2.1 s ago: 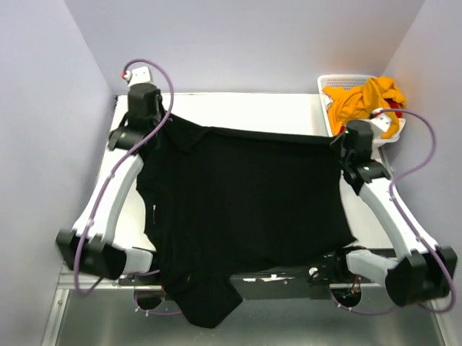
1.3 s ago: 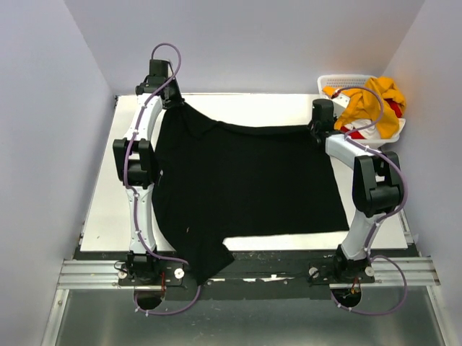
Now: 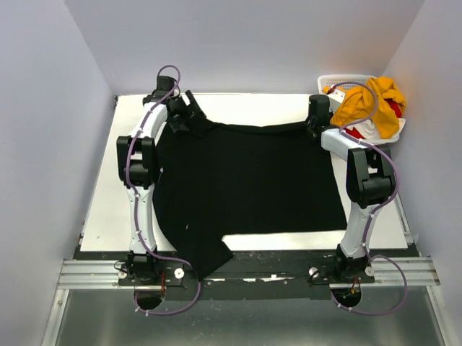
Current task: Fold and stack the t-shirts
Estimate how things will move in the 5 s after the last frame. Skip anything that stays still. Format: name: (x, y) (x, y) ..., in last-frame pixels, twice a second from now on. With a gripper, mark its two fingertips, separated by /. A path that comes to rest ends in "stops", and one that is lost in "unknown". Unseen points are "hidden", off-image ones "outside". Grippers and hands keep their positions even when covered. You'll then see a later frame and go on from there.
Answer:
robot's left gripper: (187, 129)/(203, 116) (187, 137)/(202, 122) (193, 126)/(206, 110) (198, 121)/(209, 106) (182, 141)/(197, 124) (186, 186)/(202, 170) (188, 187)/(205, 173) (187, 190)/(204, 176) stops
robot's right gripper: (316, 118)/(316, 118) (316, 117)/(316, 117) (306, 103)/(321, 111) (300, 105)/(318, 113) (211, 122)/(225, 113) (198, 141)/(205, 132) (197, 139)/(201, 131) (196, 135)/(196, 133) (198, 117)/(198, 117) (226, 103)/(231, 100) (218, 105)/(238, 98)

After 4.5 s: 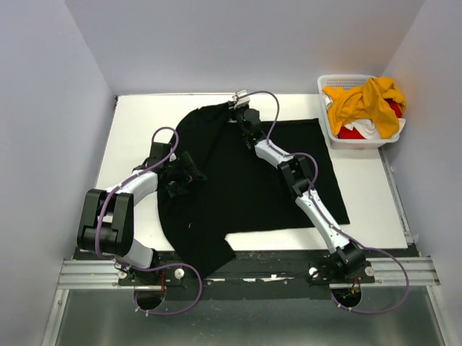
black t-shirt: (241, 179) (241, 179) (241, 179) (242, 177) (244, 171) stops
robot's left gripper: (188, 190)/(206, 177) (185, 190)/(203, 177) (189, 172)/(207, 159) (194, 162)/(211, 148) (193, 156)/(210, 141) (205, 197)/(230, 195) (199, 254)/(218, 255) (202, 253)/(214, 253) (204, 257)/(210, 258) (209, 249)/(210, 249) (213, 237)/(214, 237)
robot's right gripper: (226, 103)/(232, 100) (219, 104)/(239, 98) (250, 152)/(272, 154) (264, 163)/(285, 169) (267, 156)/(288, 163) (292, 156)/(313, 168) (297, 159)/(318, 172) (301, 163)/(323, 176) (309, 165)/(330, 179) (315, 173)/(336, 189) (326, 198)/(342, 218)

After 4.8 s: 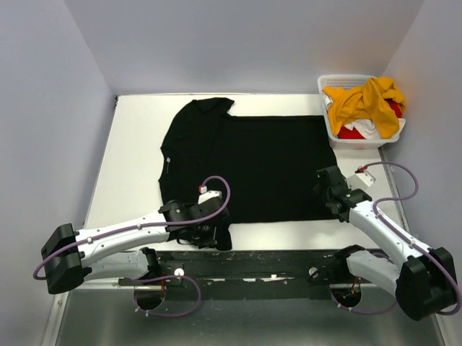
black t-shirt: (244, 169) (244, 168) (244, 167) (243, 164) (242, 157) (243, 152) stops
robot's left gripper: (211, 241)/(212, 241) (217, 232)/(218, 232) (220, 226)/(221, 226) (216, 205)/(217, 205) (200, 179)/(200, 179) (202, 156)/(203, 156) (198, 148)/(199, 148) (194, 136)/(202, 135) (182, 142)/(205, 137) (205, 149)/(224, 141) (200, 114)/(218, 104)
robot's right gripper: (324, 189)/(342, 208) (328, 203)/(340, 219) (335, 209)/(335, 210) (327, 185)/(327, 185) (325, 167)/(326, 167) (325, 162)/(325, 162) (328, 154)/(329, 154) (326, 153)/(327, 154) (316, 145)/(335, 159) (290, 158)/(310, 168) (292, 155)/(312, 164)

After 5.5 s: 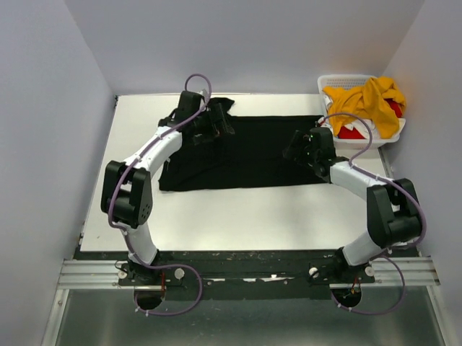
black t-shirt: (245, 149) (248, 156) (258, 184) (266, 196) stops
robot's left gripper: (211, 139)/(231, 131) (212, 172)/(231, 162) (224, 203)/(244, 196) (234, 217)/(255, 210) (229, 209)/(251, 204) (210, 169)/(232, 160) (210, 149)/(228, 136) (220, 148)/(230, 134) (223, 141)/(228, 133) (223, 138)/(223, 138) (222, 146)/(223, 146)
robot's right gripper: (284, 151)/(304, 159) (288, 161)/(306, 172) (307, 187)/(325, 203) (327, 193)/(341, 213) (339, 195)/(350, 218) (344, 185)/(355, 208) (340, 174)/(353, 195) (341, 172)/(354, 193) (344, 171)/(356, 193) (366, 166)/(376, 189) (345, 158)/(363, 176)

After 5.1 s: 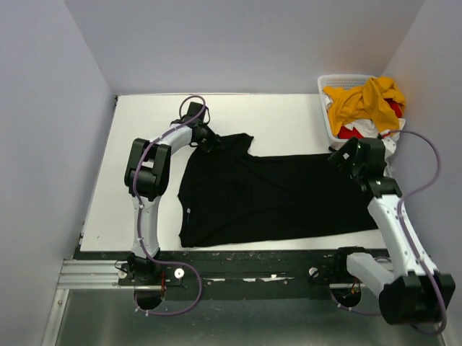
black t-shirt: (266, 196) (266, 196) (266, 196) (266, 196) (266, 196) (266, 196) (267, 196) (269, 197) (272, 199) (275, 205) (276, 208)
robot's left gripper: (222, 148)/(222, 148) (221, 147)/(222, 147) (223, 153)/(223, 152) (222, 151)/(222, 151) (219, 150)/(220, 150) (218, 150)/(218, 150) (217, 150)/(217, 149) (215, 157)/(215, 157) (209, 171)/(210, 171) (198, 182)/(199, 182) (195, 207)/(195, 207)
robot's right gripper: (335, 155)/(353, 170) (320, 147)/(334, 154) (322, 148)/(336, 147) (325, 151)/(336, 150) (327, 149)/(337, 148) (329, 151)/(336, 150) (336, 149)/(336, 149) (341, 142)/(342, 143) (348, 153)/(348, 153) (354, 155)/(354, 155) (358, 170)/(359, 170)

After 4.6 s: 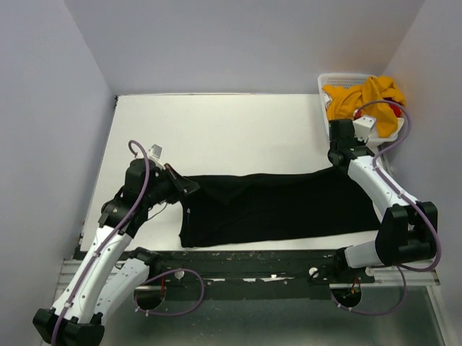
black t-shirt: (276, 206) (276, 208) (276, 208) (276, 208) (276, 208) (276, 208) (276, 208) (276, 207) (276, 207) (269, 194) (270, 185)
robot's left gripper: (198, 185)/(198, 185) (194, 218)/(194, 217) (184, 226)/(202, 214) (218, 207)/(237, 197) (212, 200)/(229, 187) (213, 198)/(230, 186) (214, 198)/(230, 186) (214, 198)/(230, 185) (213, 196)/(230, 183) (215, 167)/(232, 155) (224, 150)/(241, 137)
robot's right gripper: (354, 156)/(355, 156) (358, 175)/(360, 176) (356, 182)/(376, 196) (286, 172)/(304, 179) (236, 216)/(248, 212) (224, 217)/(234, 214) (229, 214)/(232, 213) (244, 218)/(245, 218) (250, 225)/(273, 223) (277, 179)/(300, 185) (286, 184)/(306, 194)

